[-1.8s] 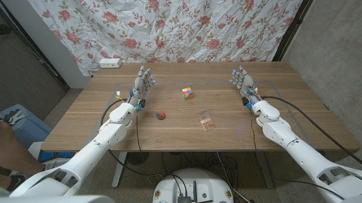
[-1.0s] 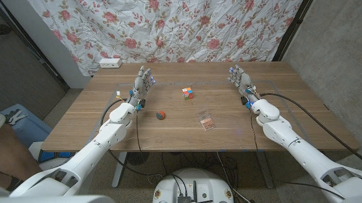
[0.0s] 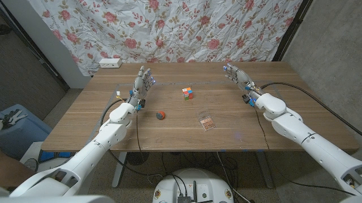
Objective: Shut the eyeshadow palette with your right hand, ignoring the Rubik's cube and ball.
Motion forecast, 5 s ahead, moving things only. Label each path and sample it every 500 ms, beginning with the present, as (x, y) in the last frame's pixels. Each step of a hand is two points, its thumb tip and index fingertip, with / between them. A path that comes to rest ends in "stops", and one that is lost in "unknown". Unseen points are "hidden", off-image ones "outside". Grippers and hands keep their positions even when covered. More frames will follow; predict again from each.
right robot hand: (228, 64)/(224, 68) (224, 69)/(222, 71) (220, 73)/(219, 75) (215, 78)/(216, 80) (210, 83)/(212, 85) (205, 87)/(209, 90) (202, 92)/(206, 94) (198, 96)/(204, 99) (195, 99)/(202, 102) (193, 101)/(200, 104) (191, 103)/(199, 106)

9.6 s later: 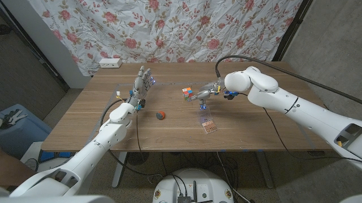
right robot hand: (187, 100)/(203, 108) (187, 99)/(203, 107) (186, 98)/(203, 106) (186, 97)/(202, 104) (185, 98)/(200, 104) (185, 100)/(198, 105) (185, 104)/(198, 109) (184, 107)/(199, 111) stops

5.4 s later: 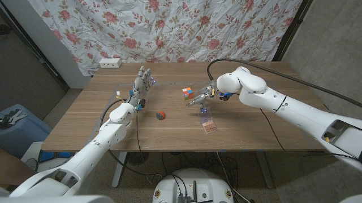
right robot hand: (186, 105)/(203, 111) (187, 105)/(203, 110) (187, 104)/(204, 109) (188, 103)/(204, 109) (188, 102)/(205, 109) (189, 101)/(205, 109) (190, 101)/(206, 110) (193, 102)/(207, 110) (195, 102)/(209, 110) (197, 104)/(211, 111) (199, 105)/(212, 113)

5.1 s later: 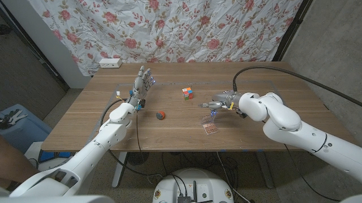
right robot hand: (199, 105)/(212, 113) (199, 107)/(213, 114) (200, 108)/(214, 116) (203, 108)/(214, 116) (206, 109)/(215, 116) (207, 109)/(215, 115) (208, 112)/(214, 115) (210, 117)/(213, 116) (210, 120)/(212, 116) (209, 123)/(209, 116) (208, 127)/(207, 119)

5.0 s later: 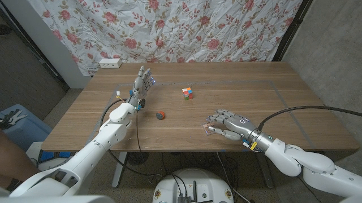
right robot hand: (208, 127)/(207, 120) (208, 130)/(207, 122) (209, 132)/(207, 124) (210, 135)/(208, 126) (210, 136)/(209, 127) (210, 137)/(208, 128) (209, 137)/(207, 127) (208, 136)/(207, 127) (208, 134)/(207, 125) (207, 129)/(207, 121) (207, 124)/(207, 116)

